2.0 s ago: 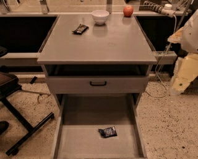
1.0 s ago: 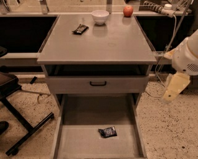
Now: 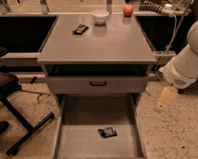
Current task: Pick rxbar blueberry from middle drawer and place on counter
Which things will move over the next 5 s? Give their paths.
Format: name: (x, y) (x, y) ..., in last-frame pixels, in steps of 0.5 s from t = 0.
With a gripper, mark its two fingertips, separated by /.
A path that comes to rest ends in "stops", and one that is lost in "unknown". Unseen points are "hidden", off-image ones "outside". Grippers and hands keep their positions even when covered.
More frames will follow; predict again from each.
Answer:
robot gripper: (157, 111)/(159, 70) (147, 121)/(150, 83) (135, 128)/(140, 93) (132, 131)/(137, 97) (130, 131)/(135, 98) (124, 132)/(130, 102) (120, 134)/(127, 107) (119, 137)/(127, 111) (117, 141)/(124, 116) (114, 145)/(120, 121) (113, 147)/(118, 122)

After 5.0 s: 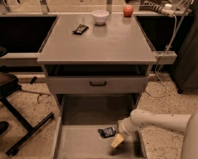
blue rxbar blueberry: (108, 132) (108, 132) (108, 132) (108, 132) (108, 132) (108, 132) (108, 132) (109, 133) (110, 133) (110, 130) (110, 123)
robot gripper: (113, 147)/(118, 122) (108, 149)/(113, 124) (107, 149)/(113, 124) (104, 147)/(110, 122) (101, 146)/(107, 120) (101, 143)/(107, 120) (100, 138)/(105, 120) (101, 135)/(104, 124) (102, 133)/(103, 127) (102, 130)/(103, 125) (102, 121)/(102, 118)

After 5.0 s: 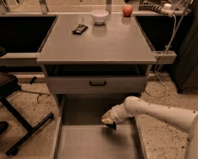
blue rxbar blueberry: (110, 123) (111, 112) (116, 109) (116, 107) (120, 90) (125, 71) (128, 61) (124, 50) (117, 37) (115, 34) (113, 36)
robot gripper: (102, 121)/(102, 118) (103, 109)/(104, 106) (107, 104)/(108, 101) (108, 102)/(108, 99) (111, 84)/(112, 81) (116, 64)/(117, 61) (119, 54)/(120, 50) (115, 43)/(116, 40) (107, 29)/(108, 26) (105, 27)/(106, 24) (103, 29)/(104, 25)

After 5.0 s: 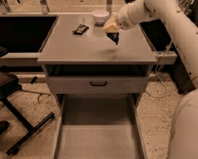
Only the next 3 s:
blue rxbar blueberry: (113, 36) (111, 40) (109, 44) (108, 47) (107, 48) (107, 48) (105, 51)
robot gripper: (103, 29)/(104, 25) (102, 33)/(103, 30) (101, 38)/(101, 34) (99, 40)/(100, 37) (98, 41)/(99, 38) (98, 42)/(100, 37) (96, 46)/(101, 34)

